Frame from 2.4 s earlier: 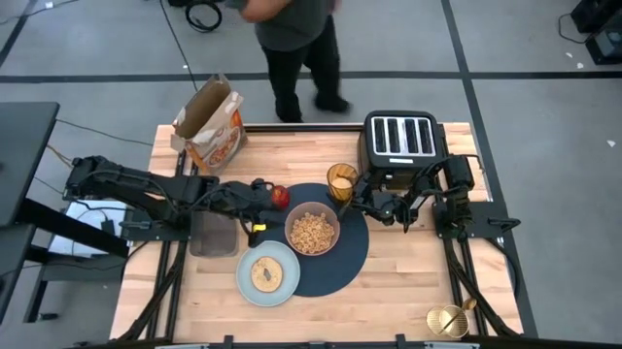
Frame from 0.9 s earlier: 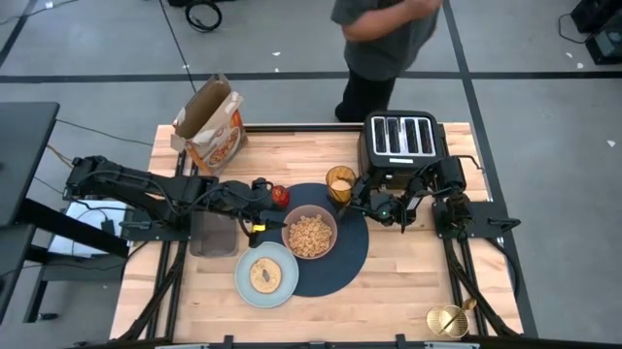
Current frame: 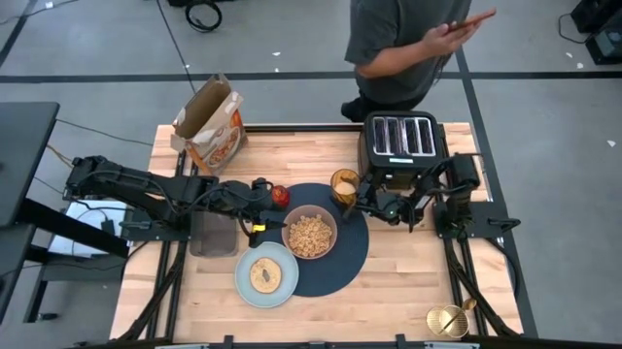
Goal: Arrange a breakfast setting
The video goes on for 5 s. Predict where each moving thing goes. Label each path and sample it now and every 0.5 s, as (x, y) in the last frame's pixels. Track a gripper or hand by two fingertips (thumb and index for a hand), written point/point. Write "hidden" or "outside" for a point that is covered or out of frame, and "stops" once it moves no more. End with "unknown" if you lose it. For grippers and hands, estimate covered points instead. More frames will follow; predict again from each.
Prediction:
orange smartphone: (471, 20) hidden hidden hidden (340, 25) (337, 29) (334, 28) (336, 25) stops
hand on the left: (447, 25)/(479, 23) (428, 1)/(448, 2) outside (367, 0)/(385, 1) (335, 19)/(364, 20) (319, 30)/(353, 31) (316, 30)/(350, 30) (319, 28)/(353, 28) stops
hand on the right: outside outside (406, 38)/(404, 43) (392, 49)/(389, 55) (377, 56)/(375, 61) (371, 61)/(368, 67) (371, 64)/(368, 70) (372, 65)/(370, 70) (375, 64)/(372, 70) (375, 62)/(372, 68) (376, 57)/(373, 64)

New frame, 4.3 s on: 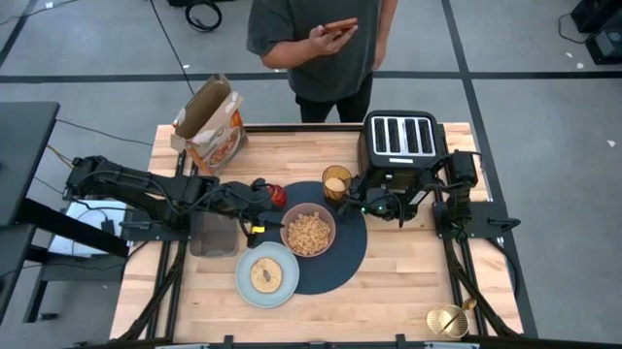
orange smartphone: (340, 24) (339, 23) (340, 21) (342, 21) (350, 28) (377, 25) (408, 11) (416, 0) (492, 28) (568, 55) hidden
hand on the left: (323, 27)/(357, 27) (322, 26)/(356, 26) (321, 24)/(356, 24) (322, 24)/(357, 24) (331, 30)/(363, 31) (357, 26)/(386, 29) (388, 12)/(414, 17) (400, 1)/(431, 3) (477, 26)/(503, 32) (554, 51)/(575, 61) (616, 98)/(620, 107)
hand on the right: (375, 64)/(372, 70) (376, 59)/(373, 66) (376, 56)/(373, 63) (376, 56)/(373, 63) (377, 54)/(373, 61) (388, 51)/(384, 58) (406, 49)/(402, 56) (418, 49)/(412, 56) (506, 50)/(514, 52) (595, 51)/(616, 48) outside
robot's left gripper: (285, 212)/(285, 227) (285, 212)/(285, 227) (295, 206)/(296, 220) (316, 193)/(319, 208) (331, 188)/(330, 203) (332, 187)/(331, 196) (331, 193)/(331, 194) (322, 187)/(321, 188) (325, 191)/(325, 192) (327, 196)/(327, 197) (331, 197)/(330, 199)
robot's right gripper: (325, 192)/(337, 177) (325, 196)/(336, 180) (324, 195)/(334, 179) (323, 198)/(332, 181) (322, 200)/(332, 182) (322, 203)/(330, 184) (322, 203)/(330, 185) (323, 204)/(331, 185) (332, 203)/(340, 183) (352, 198)/(360, 178) (352, 198)/(360, 179)

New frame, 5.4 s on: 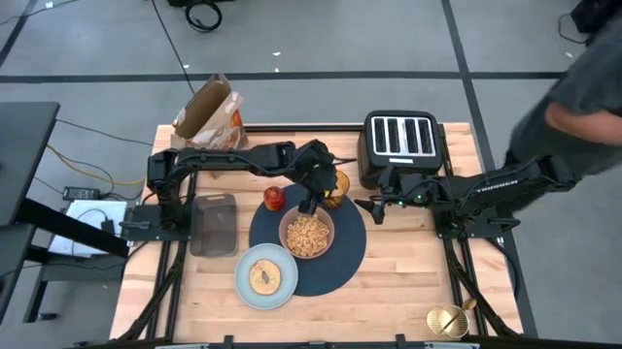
clear ribbed cup: (448, 321) (448, 321) (448, 321) (448, 321) (448, 321) (448, 321) (448, 321) (446, 317) (442, 312) stops
robot's left gripper: (336, 191)/(333, 200) (328, 196)/(324, 208) (303, 238)/(300, 250) (310, 276)/(306, 291) (315, 279)/(311, 294) (327, 261)/(326, 276) (339, 266)/(339, 280) stops
robot's right gripper: (352, 199)/(360, 179) (362, 199)/(367, 176) (368, 251)/(373, 230) (423, 333)/(432, 312) outside/(451, 327) (469, 325)/(463, 300) (471, 317)/(461, 294) (473, 313)/(464, 294) (467, 310)/(463, 297) stops

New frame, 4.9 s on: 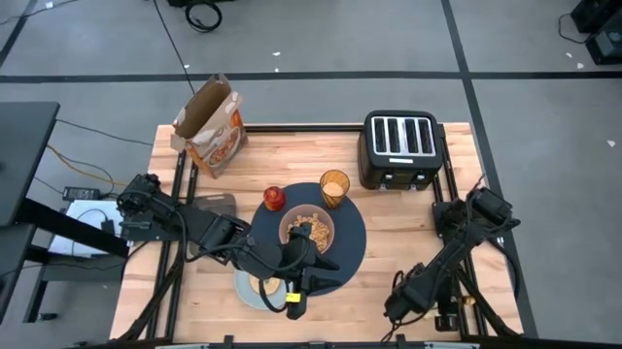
gold spoon: (457, 310) hidden hidden hidden hidden hidden hidden hidden (377, 257) (376, 255) (375, 252)
clear ribbed cup: (439, 309) hidden hidden hidden (432, 320) stops
robot's left gripper: (340, 270)/(340, 284) (340, 269)/(340, 284) (340, 269)/(340, 284) (340, 269)/(339, 284) (340, 269)/(339, 284) (336, 272)/(334, 287) (339, 293)/(337, 308) (352, 273)/(354, 292) (356, 263)/(358, 276) (359, 258)/(360, 268) (358, 260)/(358, 265)
robot's right gripper: (465, 309)/(464, 298) (471, 311)/(469, 300) (468, 306)/(467, 297) (471, 305)/(470, 303) (464, 304)/(464, 303) (483, 308)/(483, 307) (462, 282)/(462, 281) (416, 264)/(416, 263) (393, 253)/(392, 252) (393, 253)/(393, 252) (388, 249)/(388, 248)

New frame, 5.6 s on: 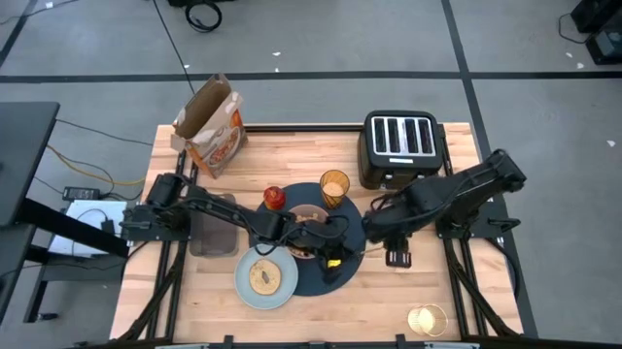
gold spoon: (373, 249) (333, 207) (329, 164) (328, 156) (325, 151) (323, 148) (321, 151) (358, 197) (360, 255) (353, 256) (348, 243)
robot's left gripper: (358, 261)/(358, 262) (334, 220)/(334, 222) (315, 172)/(316, 173) (317, 167)/(318, 169) (315, 157)/(316, 159) (314, 156)/(316, 157) (312, 155)/(317, 163) (255, 184)/(261, 204) (253, 210)/(257, 228) (251, 217)/(255, 235) (251, 217)/(255, 235)
robot's right gripper: (388, 247)/(387, 237) (387, 198)/(393, 188) (339, 178)/(351, 172) (312, 155)/(322, 153) (310, 146)/(316, 145) (311, 146)/(315, 145) (313, 145)/(314, 145) (340, 191)/(340, 191) (355, 260)/(356, 260) (350, 247)/(351, 247) (346, 236)/(347, 236)

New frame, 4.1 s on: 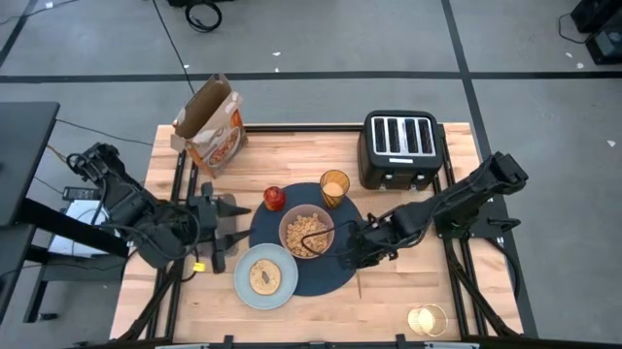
gold spoon: (358, 267) (352, 253) (347, 240) (347, 236) (347, 234) (346, 234) (348, 234) stops
robot's right gripper: (352, 266)/(353, 266) (350, 240)/(351, 240) (343, 237)/(343, 237) (344, 235)/(345, 235) (345, 236)/(346, 236) (342, 235)/(344, 235) (343, 235)/(348, 235) (346, 234)/(349, 234) (353, 236)/(353, 236) (352, 234)/(352, 234) (349, 232)/(354, 231)

